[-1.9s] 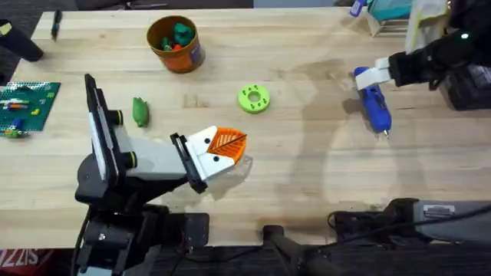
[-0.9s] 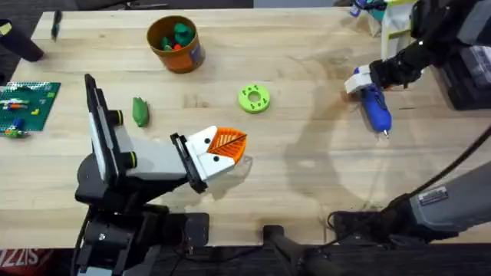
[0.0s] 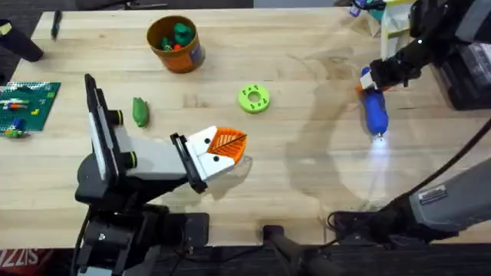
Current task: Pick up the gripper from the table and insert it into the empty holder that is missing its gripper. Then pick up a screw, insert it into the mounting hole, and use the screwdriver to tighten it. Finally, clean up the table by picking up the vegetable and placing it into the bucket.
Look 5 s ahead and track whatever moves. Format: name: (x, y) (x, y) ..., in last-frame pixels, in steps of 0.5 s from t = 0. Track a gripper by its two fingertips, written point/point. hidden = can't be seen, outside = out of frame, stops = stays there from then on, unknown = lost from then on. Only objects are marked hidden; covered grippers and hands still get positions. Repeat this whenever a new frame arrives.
blue electric screwdriver: (374, 101) (389, 101) (380, 83) (329, 57) (279, 50) (251, 54) (231, 57) (212, 60) (198, 63) (184, 66) (185, 66)
right gripper: (359, 89)/(385, 87) (374, 84)/(402, 84) (361, 60)/(376, 57) (315, 36)/(332, 19) (265, 37)/(281, 7) (234, 41)/(253, 7) (212, 44)/(232, 11) (193, 52)/(211, 17) (178, 58)/(197, 22) (163, 65)/(182, 27) (164, 65)/(183, 26)

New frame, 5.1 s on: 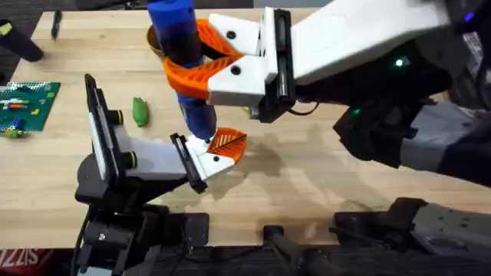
blue electric screwdriver: (185, 66) (186, 68) (186, 70) (187, 51) (192, 21) hidden hidden hidden (315, 52) stops
left gripper: (246, 134)/(247, 136) (247, 135)/(247, 137) (247, 135)/(247, 137) (246, 134)/(247, 136) (246, 134)/(247, 136) (246, 134)/(247, 136) (246, 134)/(247, 136) (242, 127)/(251, 144) (225, 108)/(241, 145) (200, 87)/(200, 115) (187, 83)/(159, 105)
right gripper: (164, 64)/(183, 26) (165, 66)/(183, 28) (165, 67)/(183, 30) (166, 42)/(183, 18) (197, 13)/(208, 8) (267, 43)/(268, 27) (301, 65)/(300, 36) (297, 75)/(300, 33) (300, 68)/(306, 38) (326, 55)/(327, 48) (331, 54)/(331, 50)

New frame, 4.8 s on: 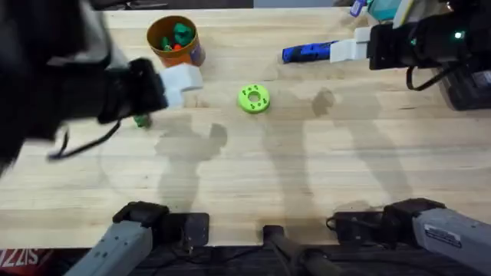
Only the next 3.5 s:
green toy vegetable: (140, 112) (140, 112) (140, 112) (135, 93) (129, 74) (137, 59) (154, 47) (168, 37)
left gripper: (193, 74)/(175, 98) (179, 97)/(135, 116) (156, 95)/(117, 109) (148, 82)/(120, 91) (139, 68)/(123, 74) (147, 53)/(130, 58) (167, 35)/(141, 42) (183, 21)/(150, 30)

